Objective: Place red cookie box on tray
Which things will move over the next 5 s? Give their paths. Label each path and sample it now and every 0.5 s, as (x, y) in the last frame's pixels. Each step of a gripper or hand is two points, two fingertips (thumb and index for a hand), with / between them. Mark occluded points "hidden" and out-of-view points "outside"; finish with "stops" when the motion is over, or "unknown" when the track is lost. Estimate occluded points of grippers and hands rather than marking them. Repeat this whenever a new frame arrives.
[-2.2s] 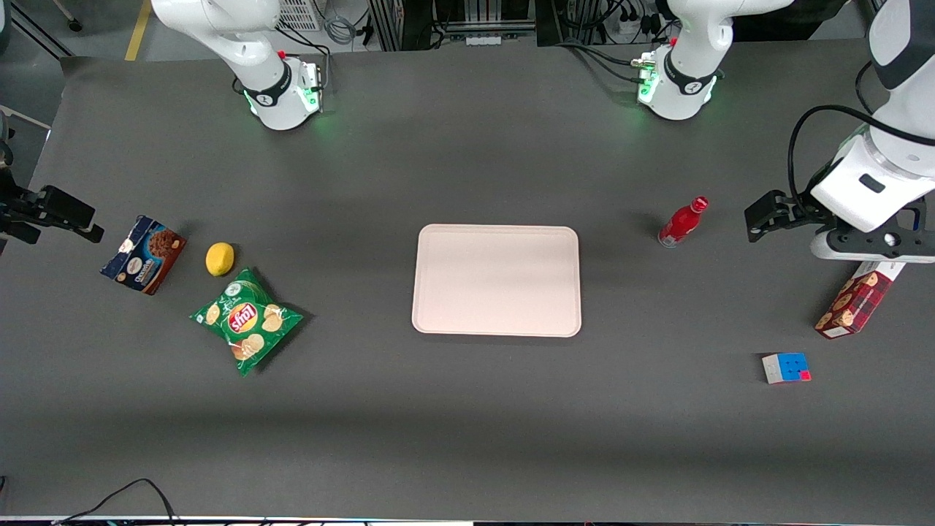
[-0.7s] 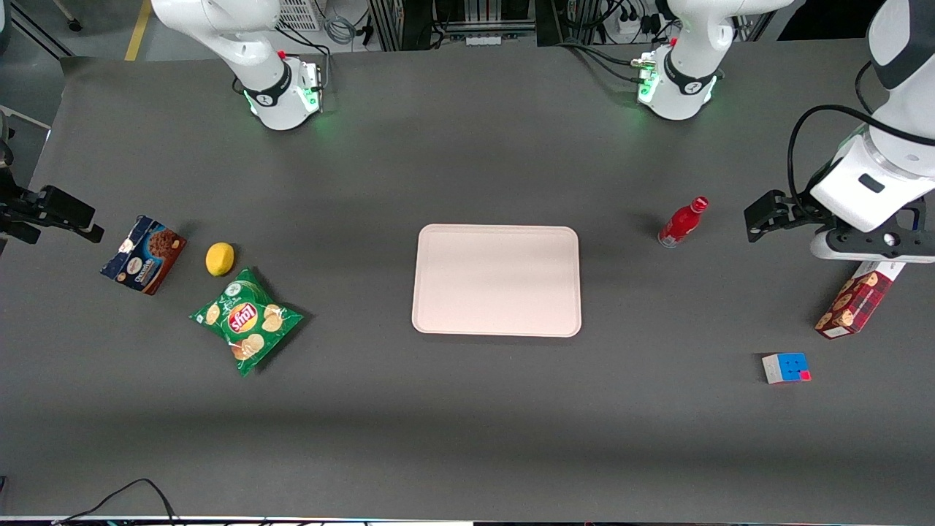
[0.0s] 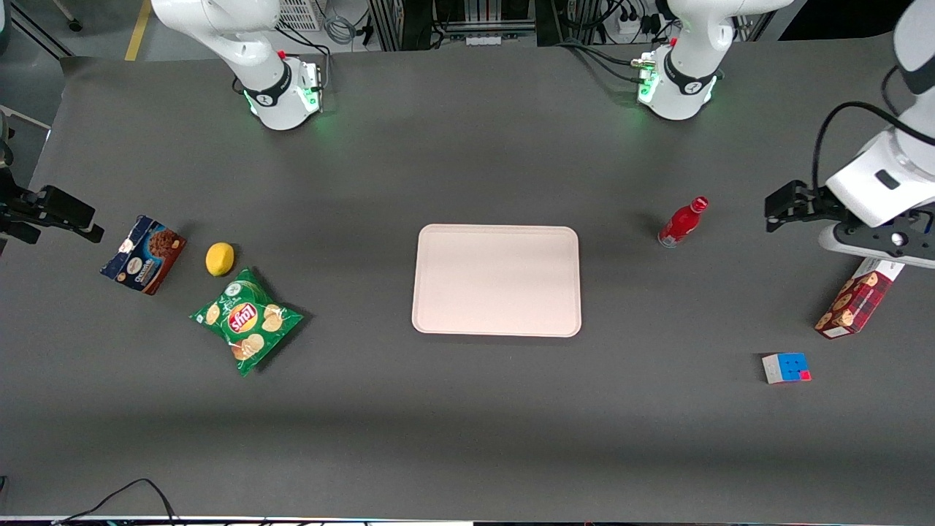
red cookie box: (862, 291) (862, 291) (862, 291) (862, 291) (862, 291) (862, 291) (862, 291) (861, 291) (866, 294) (892, 298) (916, 289)
human hand: outside outside (897, 5)/(906, 11) (872, 13)/(882, 22) outside outside outside outside outside (888, 17)/(893, 26) (891, 16)/(898, 25)
gripper: (768, 227)/(832, 237) (825, 218)/(884, 251) (875, 222)/(930, 258) (882, 235)/(933, 266) (873, 258)/(920, 287) (858, 280)/(903, 306) (839, 287)/(879, 313) (836, 290)/(869, 313) (843, 298)/(858, 309) (885, 305)/(904, 318) outside

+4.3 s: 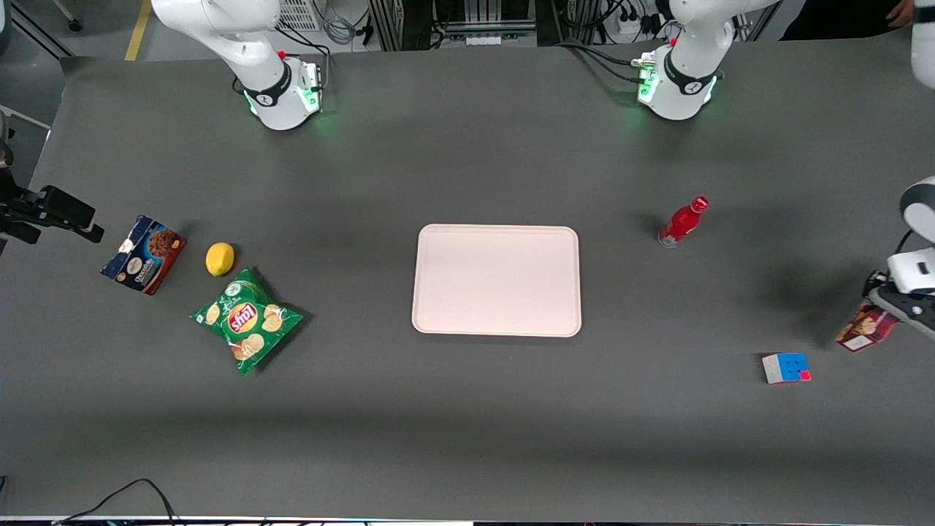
red cookie box: (884, 301) (908, 292) (931, 284) (847, 247) (706, 230) (620, 246) (569, 261) (562, 268) (562, 272) (559, 276) (558, 279)
gripper: (866, 309)/(884, 320) outside outside (832, 267)/(853, 277) (695, 257)/(717, 260) (601, 267)/(621, 268) (557, 281)/(574, 281) (554, 287)/(570, 288) (557, 291)/(573, 291) (552, 293)/(569, 293) (540, 293)/(579, 294)

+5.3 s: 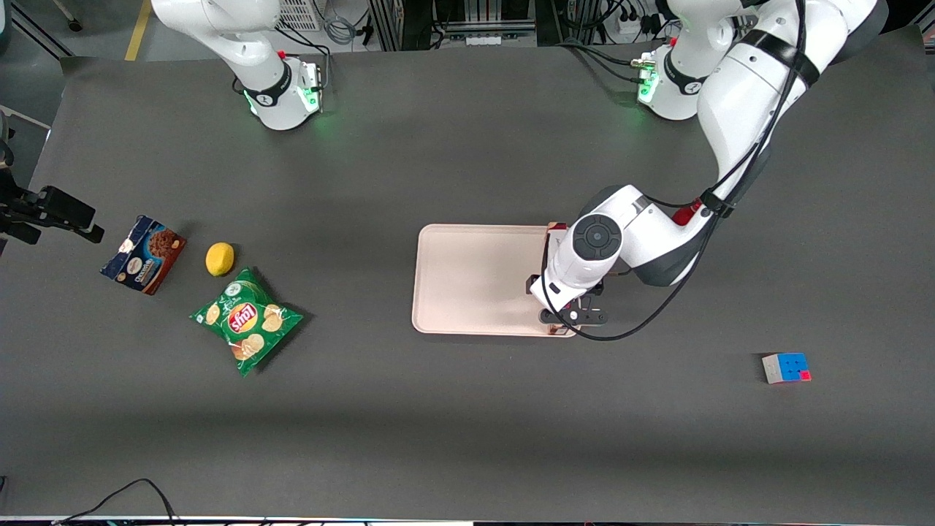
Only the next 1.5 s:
gripper: (540, 293)/(580, 294) (554, 299)/(598, 301) (644, 272)/(699, 282) (741, 246)/(804, 248)

